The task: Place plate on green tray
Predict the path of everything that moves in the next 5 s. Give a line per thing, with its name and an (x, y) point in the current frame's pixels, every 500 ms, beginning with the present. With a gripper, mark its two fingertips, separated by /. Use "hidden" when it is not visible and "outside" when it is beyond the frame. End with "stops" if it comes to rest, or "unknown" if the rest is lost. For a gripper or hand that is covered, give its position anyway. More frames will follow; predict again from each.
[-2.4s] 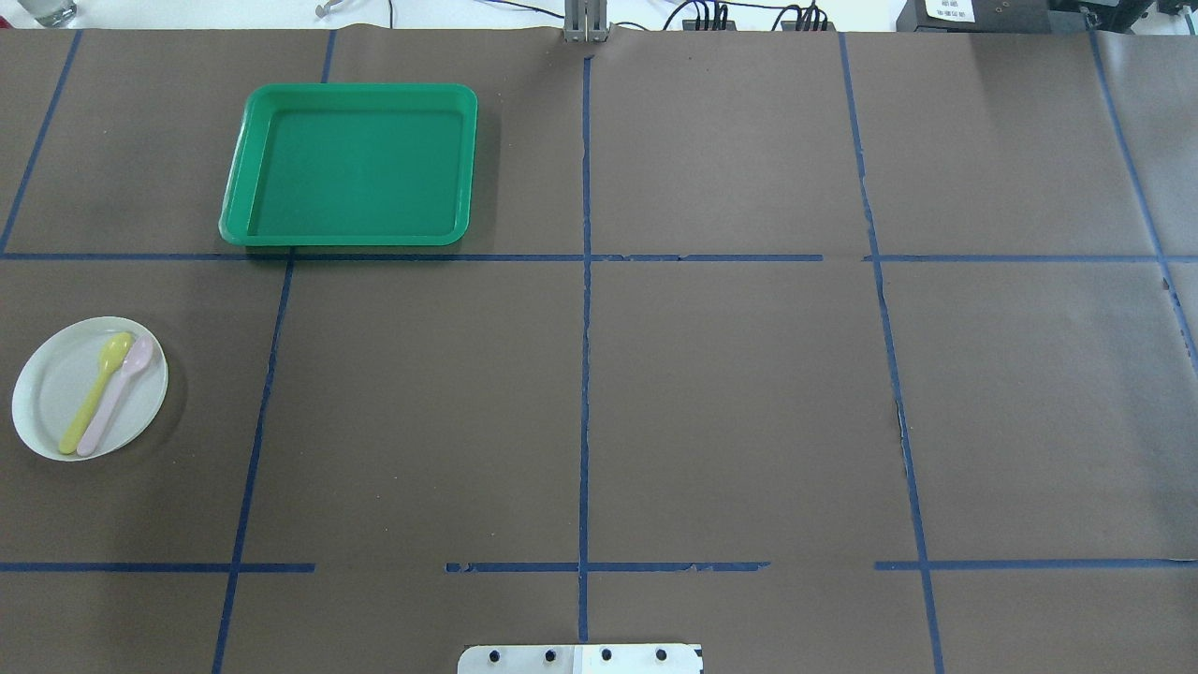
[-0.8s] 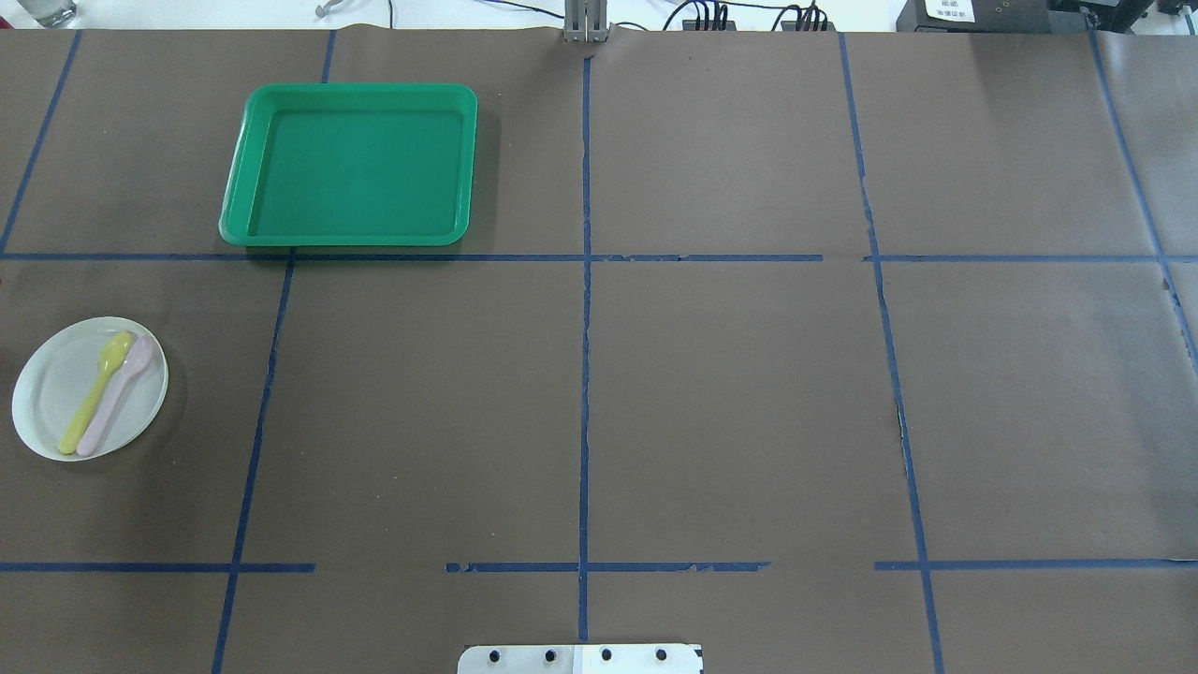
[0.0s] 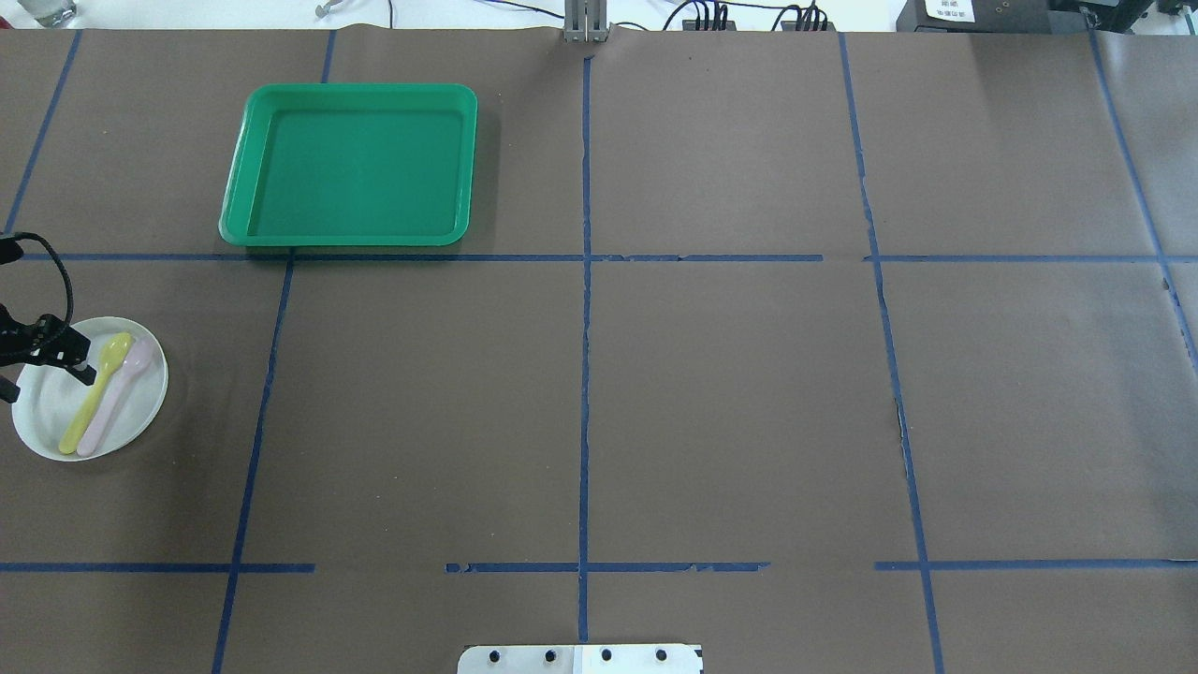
white plate: (90, 389) (90, 389) (90, 389) (90, 389) (95, 405) (97, 407) (89, 368) (122, 298) (183, 206) (255, 144) (317, 136)
yellow plastic spoon: (97, 389) (97, 389) (97, 389) (97, 389) (102, 406) (104, 409) (99, 370) (131, 301) (190, 211) (261, 147) (321, 136)
pink plastic fork: (116, 393) (116, 393) (116, 393) (116, 393) (120, 413) (122, 419) (118, 380) (152, 309) (213, 216) (281, 149) (342, 138)
black robot gripper: (92, 380)/(15, 399) (67, 409)/(2, 424) (45, 425)/(1, 438) (41, 429)/(25, 435) (38, 432)/(27, 437) (32, 425)/(25, 431) (20, 387)/(13, 394) (53, 320)/(45, 327) (118, 233)/(111, 240) (194, 172)/(186, 177) (261, 166)/(253, 172)

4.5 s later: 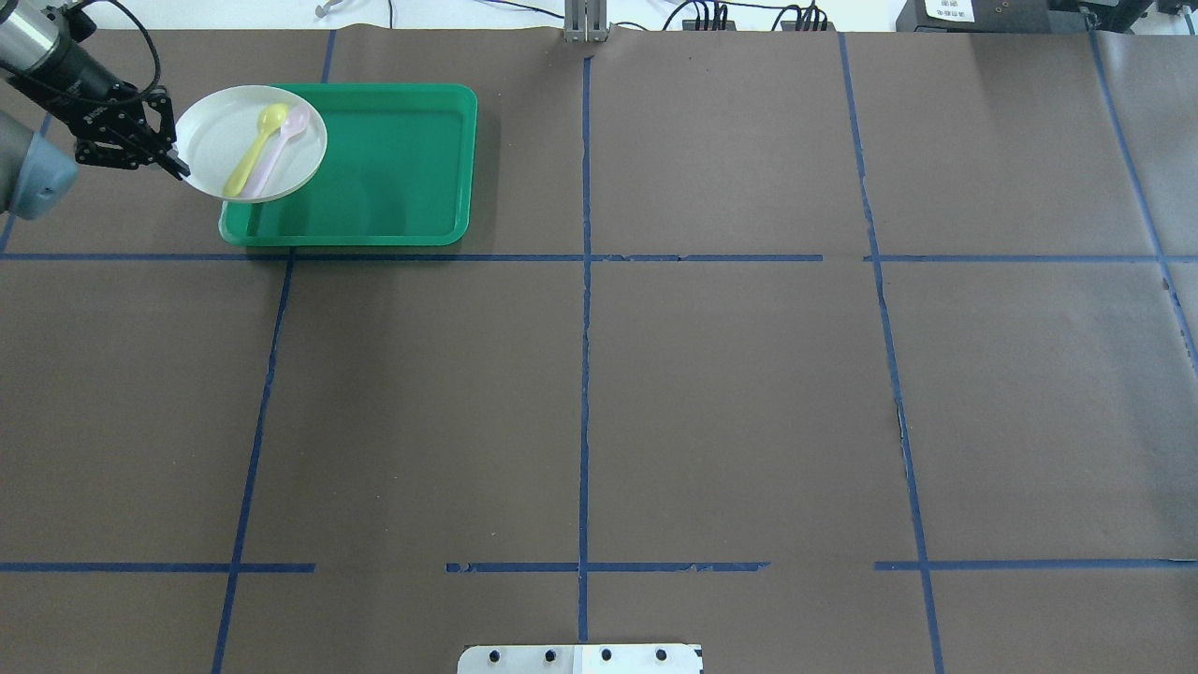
white plate: (251, 144) (312, 136) (345, 142) (349, 151) stops
yellow plastic spoon: (256, 148) (317, 137) (349, 145) (347, 156) stops
pink plastic fork: (277, 150) (337, 139) (369, 147) stops
black robot gripper: (189, 172)/(182, 178) (256, 167)/(249, 173) (292, 173)/(283, 178) (296, 166)/(257, 196) (245, 163)/(186, 202) (168, 166)/(98, 202) (109, 189)/(34, 225) outside outside outside outside

